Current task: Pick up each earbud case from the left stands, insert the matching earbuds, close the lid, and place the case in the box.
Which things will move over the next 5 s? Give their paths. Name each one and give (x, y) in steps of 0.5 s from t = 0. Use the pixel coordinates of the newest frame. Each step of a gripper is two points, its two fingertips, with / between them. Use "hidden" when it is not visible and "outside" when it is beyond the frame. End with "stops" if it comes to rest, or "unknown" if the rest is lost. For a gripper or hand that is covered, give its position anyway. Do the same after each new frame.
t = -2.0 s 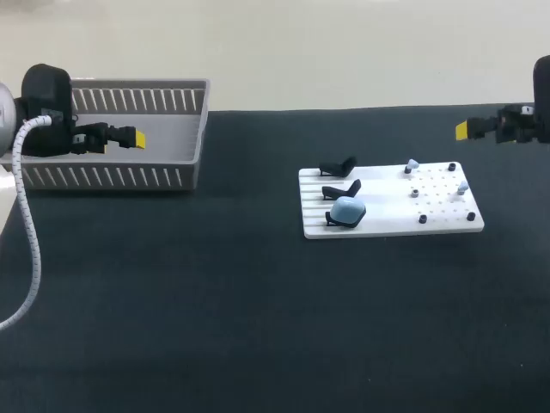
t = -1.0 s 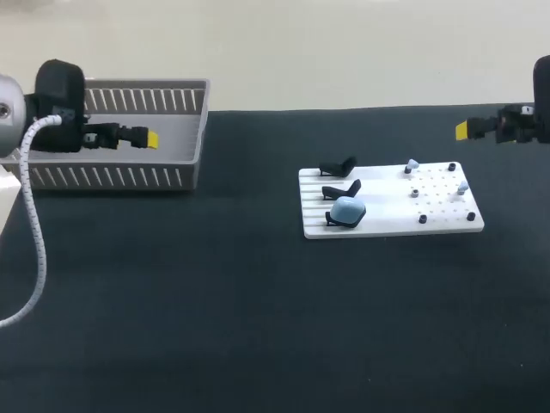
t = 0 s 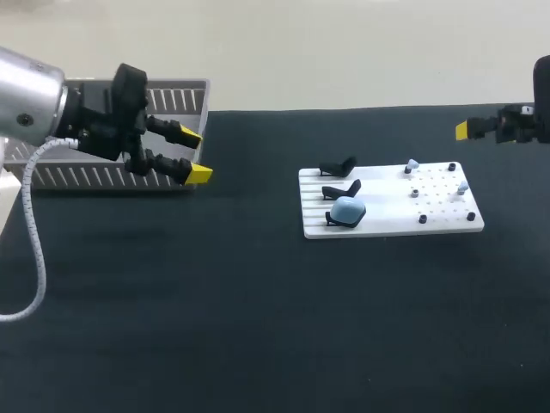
robot's left gripper: (196, 144)/(207, 175) (204, 145)/(208, 175) (216, 154)/(209, 192) (246, 160)/(238, 202) (254, 164)/(244, 204) (256, 162)/(244, 201) (279, 159)/(265, 201) (304, 171)/(290, 207) (317, 190)/(306, 227) (316, 194)/(309, 230) (324, 199)/(320, 227)

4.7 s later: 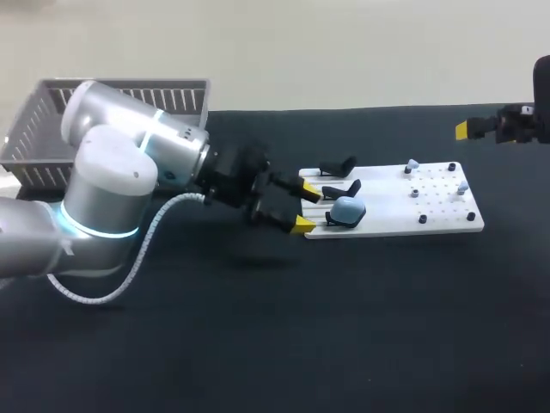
light blue earbud case: (347, 210) (347, 210) (347, 210) (347, 210) (347, 210) (348, 210) (349, 208) (348, 196) (347, 176) (341, 170) (336, 172)
robot's left gripper: (318, 200)/(313, 227) (327, 198)/(322, 224) (332, 205)/(328, 225) (334, 206)/(332, 225) (342, 206)/(339, 224) (345, 208)/(342, 224) (348, 208)/(346, 223) (351, 207)/(349, 218) (350, 176)/(347, 190) (346, 169)/(343, 184) (340, 168)/(337, 182)

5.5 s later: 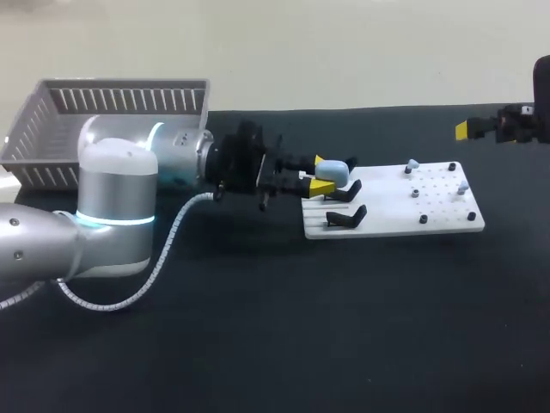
robot's right gripper: (459, 135)/(497, 138) (459, 135)/(497, 138) (459, 135)/(497, 138) (457, 138)/(494, 140) (453, 160)/(489, 155) (433, 192)/(470, 187) (406, 206)/(444, 200) (368, 211)/(408, 204) (345, 204)/(388, 198) (350, 192)/(393, 190) (344, 188)/(390, 190)

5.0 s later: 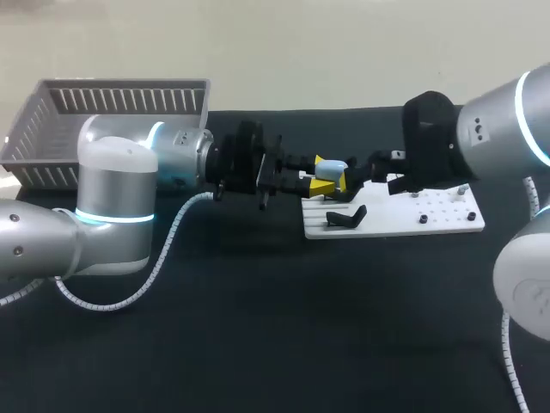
robot's right gripper: (344, 188)/(390, 190) (334, 190)/(381, 193) (329, 187)/(377, 191) (333, 184)/(380, 189) (334, 175)/(381, 182) (350, 158)/(399, 153) (409, 165)/(465, 156) (426, 167)/(480, 155) (428, 165)/(482, 151) (430, 183)/(480, 165) (437, 191)/(480, 176)

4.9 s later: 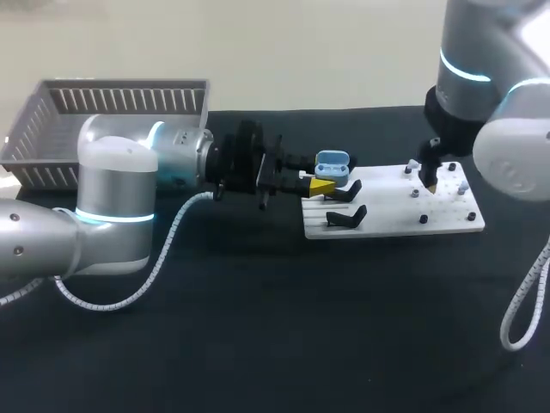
light blue earbud case: (332, 169) (332, 169) (332, 169) (332, 169) (332, 169) (332, 169) (332, 169) (332, 169) (336, 170) (346, 175) (353, 178)
light blue earbud: (463, 187) (463, 187) (463, 187) (463, 187) (463, 187) (467, 181) (481, 167) (471, 171) (457, 169) (446, 171) (432, 173)
robot's left gripper: (337, 172)/(334, 186) (337, 172)/(334, 186) (337, 172)/(334, 186) (337, 172)/(334, 186) (337, 172)/(334, 186) (337, 172)/(334, 186) (337, 172)/(334, 186) (337, 172)/(334, 186) (339, 172)/(337, 187) (352, 178)/(350, 192) (358, 182)/(357, 196)
robot's right gripper: (433, 189)/(480, 172) (452, 190)/(475, 182) (453, 191)/(473, 184) (457, 190)/(473, 185) (460, 192)/(472, 189) (463, 187)/(472, 184) (477, 173)/(488, 171) (473, 172)/(484, 171) (458, 175)/(470, 175) (436, 175)/(449, 176) (430, 172)/(442, 175)

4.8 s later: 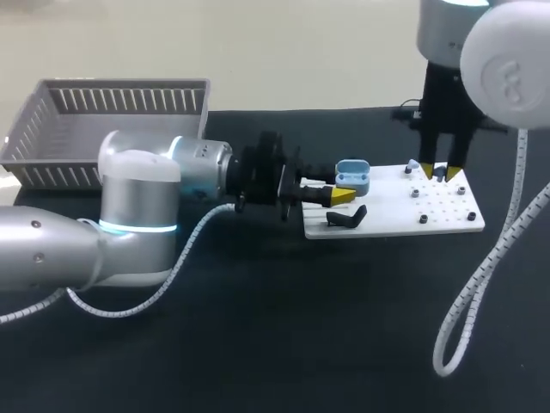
light blue earbud: (440, 173) (421, 172) (402, 172) (377, 169) (360, 168) (357, 168) (359, 169) (361, 173) (362, 178) stops
robot's right gripper: (435, 177)/(447, 179) (432, 173)/(445, 175) (409, 173)/(421, 176) (374, 173)/(385, 177) (357, 170)/(367, 174) (354, 170)/(365, 173) (357, 171)/(367, 174) (358, 175)/(368, 178) (343, 161)/(384, 173) (391, 146)/(451, 163) (424, 133)/(472, 149)

